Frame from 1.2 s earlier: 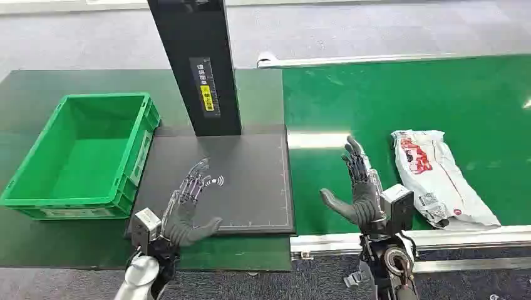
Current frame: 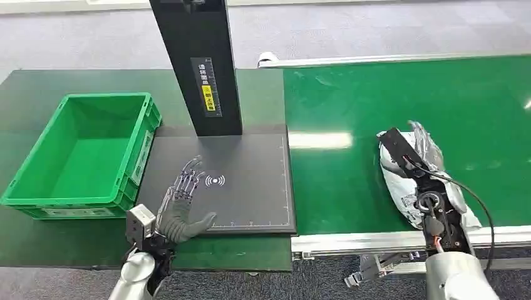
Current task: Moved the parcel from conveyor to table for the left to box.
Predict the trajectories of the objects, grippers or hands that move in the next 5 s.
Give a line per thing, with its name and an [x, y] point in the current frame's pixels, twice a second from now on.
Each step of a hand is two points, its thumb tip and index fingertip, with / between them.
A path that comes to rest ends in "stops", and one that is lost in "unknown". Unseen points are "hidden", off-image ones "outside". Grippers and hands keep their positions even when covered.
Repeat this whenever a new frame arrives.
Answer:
white plastic parcel with red print: [423, 180] [414, 180] [411, 181] [407, 177] [405, 153] [373, 118] [292, 121] [251, 165] [245, 160] [243, 168] [242, 175]
left robot hand: [214, 215]/[200, 157] [215, 216]/[201, 161] [215, 212]/[202, 159] [211, 216]/[197, 163] [193, 215]/[169, 163] [156, 193]/[119, 152] [122, 176]/[81, 146] [129, 177]/[92, 146] [139, 180]/[105, 148] [165, 186]/[134, 146] [192, 192]/[163, 144]
right robot hand: [389, 167]/[412, 123] [398, 208]/[409, 175] [401, 221]/[404, 190] [398, 207]/[403, 181] [394, 176]/[406, 154] [371, 159]/[377, 136] [305, 173]/[293, 150] [270, 202]/[257, 182] [266, 196]/[253, 175] [276, 197]/[267, 162] [286, 198]/[281, 150]

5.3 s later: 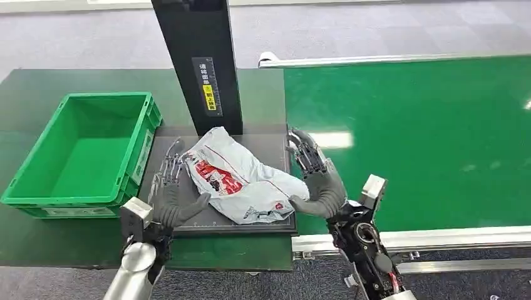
white plastic parcel with red print: [241, 180] [240, 179] [239, 178] [238, 177] [235, 176] [224, 177] [201, 161] [159, 127] [125, 125] [101, 145] [76, 166]
left robot hand: [207, 196]/[181, 143] [231, 194]/[218, 150] [254, 193]/[254, 157] [272, 192]/[283, 165] [270, 195]/[276, 177] [257, 175]/[254, 158] [235, 154]/[229, 138] [201, 118]/[196, 103] [165, 103]/[156, 84] [131, 109]/[115, 84] [96, 114]/[74, 84]
right robot hand: [292, 199]/[290, 143] [298, 196]/[300, 144] [303, 194]/[311, 146] [307, 191]/[319, 147] [304, 187]/[317, 148] [312, 186]/[332, 150] [317, 186]/[340, 152] [319, 187]/[342, 154] [318, 190]/[341, 155] [315, 194]/[337, 157] [313, 198]/[334, 158]

